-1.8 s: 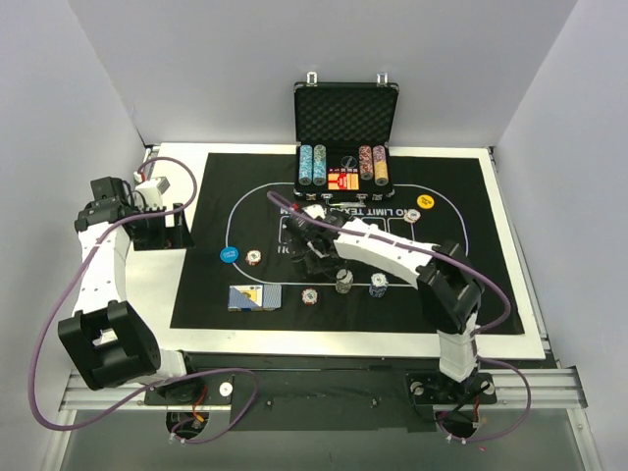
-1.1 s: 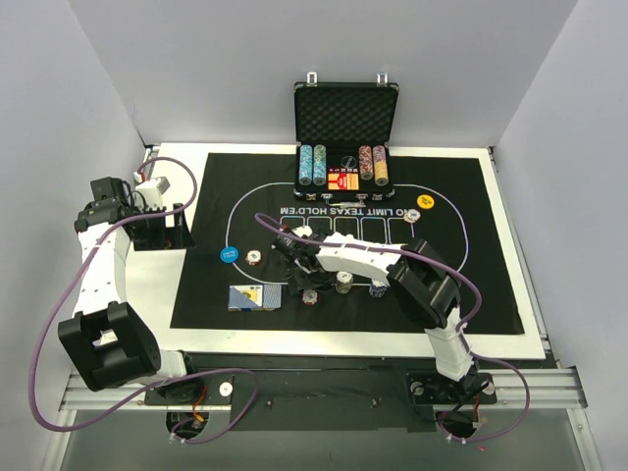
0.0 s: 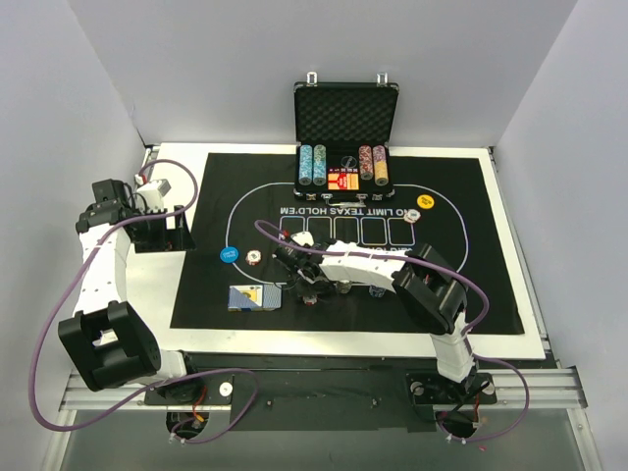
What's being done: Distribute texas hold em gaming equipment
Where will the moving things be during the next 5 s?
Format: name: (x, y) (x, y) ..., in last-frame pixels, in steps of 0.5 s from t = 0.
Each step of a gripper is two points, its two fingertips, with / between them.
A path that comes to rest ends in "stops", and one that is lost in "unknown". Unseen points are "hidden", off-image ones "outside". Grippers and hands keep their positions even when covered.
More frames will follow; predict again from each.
red and white poker chip stack: (310, 295) (313, 295) (317, 283) (353, 246) (406, 261) (410, 268) stops
right gripper: (302, 297)/(319, 294) (304, 296)/(322, 294) (309, 283)/(326, 282) (344, 246)/(361, 247) (397, 259)/(415, 262) (399, 265)/(421, 271) (383, 262)/(409, 269) (341, 251)/(368, 258) (331, 272)/(357, 274) (332, 275)/(356, 276) (334, 277)/(354, 278)

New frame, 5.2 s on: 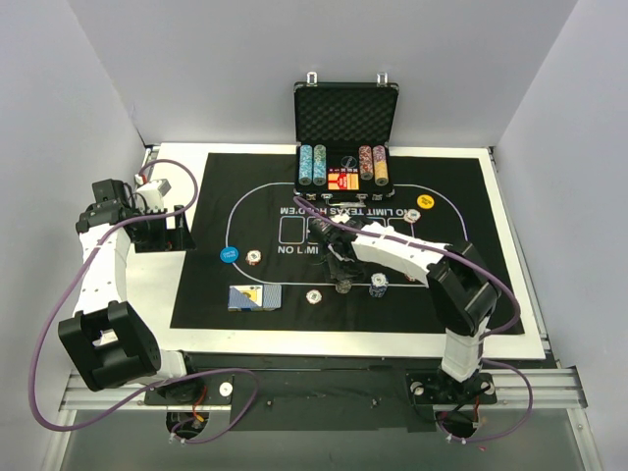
grey and white poker chip stack: (344, 278) (344, 276) (343, 275) (326, 264) (307, 253) (283, 260) (272, 258) stops
right gripper: (335, 278)/(353, 279) (335, 276)/(353, 277) (335, 275)/(352, 276) (317, 264)/(334, 263) (299, 254)/(316, 251) (275, 262)/(291, 257) (262, 260)/(284, 255) (266, 251)/(290, 247) (315, 254)/(341, 258) (331, 273)/(357, 277) (332, 279)/(355, 281)

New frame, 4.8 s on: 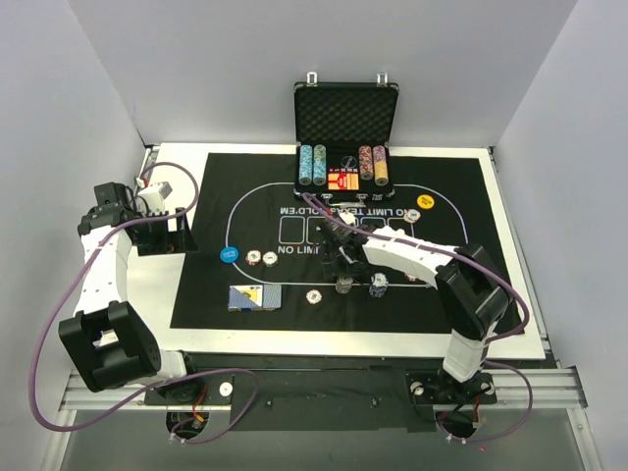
grey and white poker chip stack: (344, 281) (344, 281) (342, 278) (378, 244) (417, 218) (441, 219) stops
right gripper: (331, 278)/(356, 281) (334, 281)/(352, 282) (334, 278)/(351, 279) (369, 242)/(387, 246) (409, 215)/(426, 220) (433, 216)/(450, 221) (433, 217)/(455, 224) (401, 202)/(425, 209) (359, 239)/(385, 243) (327, 274)/(355, 276) (328, 282)/(355, 283)

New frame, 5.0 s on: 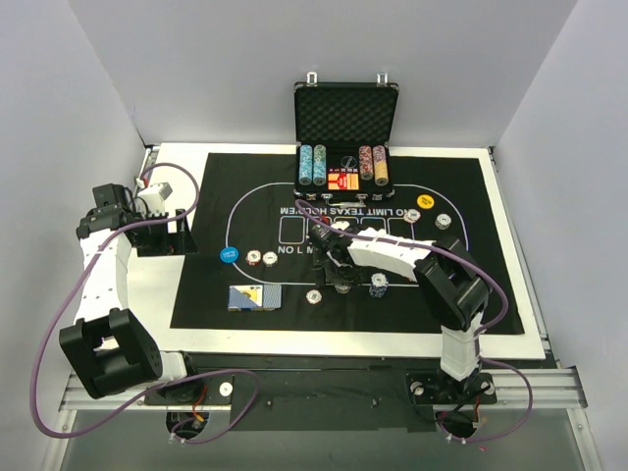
grey and white poker chip stack: (342, 284) (341, 285) (341, 285) (343, 273) (368, 249) (404, 271) (415, 287) stops
right gripper: (328, 283)/(355, 284) (331, 285)/(350, 286) (333, 285)/(350, 286) (334, 273)/(352, 274) (359, 248)/(376, 251) (396, 268)/(413, 274) (407, 284)/(424, 290) (407, 284)/(427, 293) (398, 271)/(421, 281) (368, 262)/(392, 271) (365, 277)/(389, 285)

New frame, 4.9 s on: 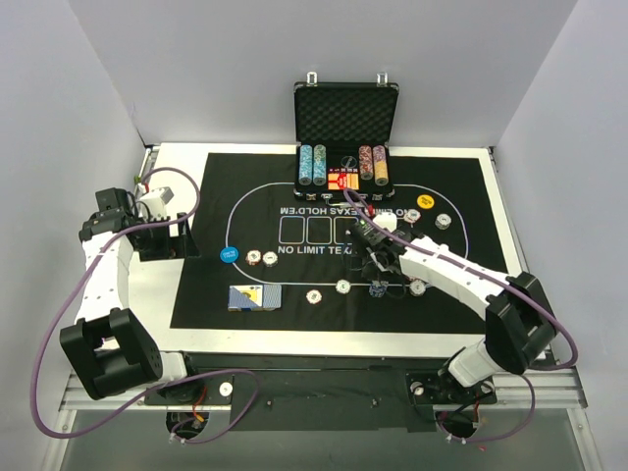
blue and white poker chip stack: (379, 281) (379, 281) (379, 281) (376, 270) (314, 246) (280, 239) (273, 238) stops
right gripper: (364, 277)/(390, 285) (368, 280)/(387, 285) (369, 279)/(387, 284) (367, 267)/(385, 273) (306, 246)/(323, 245) (272, 240)/(289, 236) (264, 240)/(284, 235) (290, 233)/(314, 230) (336, 258)/(362, 260) (363, 279)/(390, 285) (365, 282)/(389, 287)

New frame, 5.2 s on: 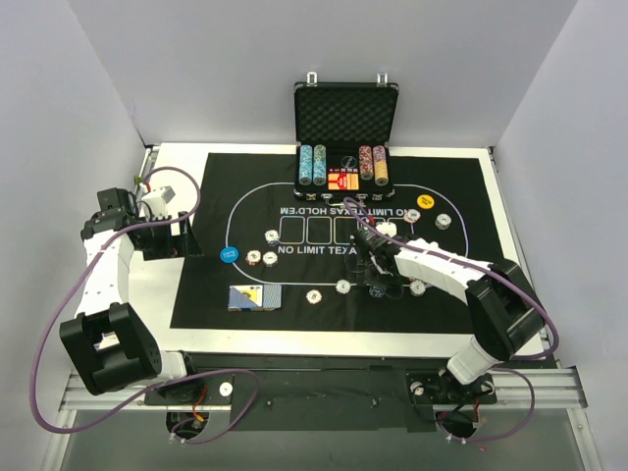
blue and white poker chip stack: (378, 285) (378, 285) (378, 283) (389, 257) (419, 215) (426, 223) (430, 227) stops
right gripper: (366, 283)/(389, 287) (368, 283)/(387, 287) (368, 281)/(386, 286) (381, 254)/(398, 260) (412, 212)/(428, 218) (417, 218)/(436, 223) (410, 216)/(434, 224) (388, 213)/(413, 221) (364, 279)/(391, 286) (364, 286)/(389, 290) (367, 286)/(387, 289)

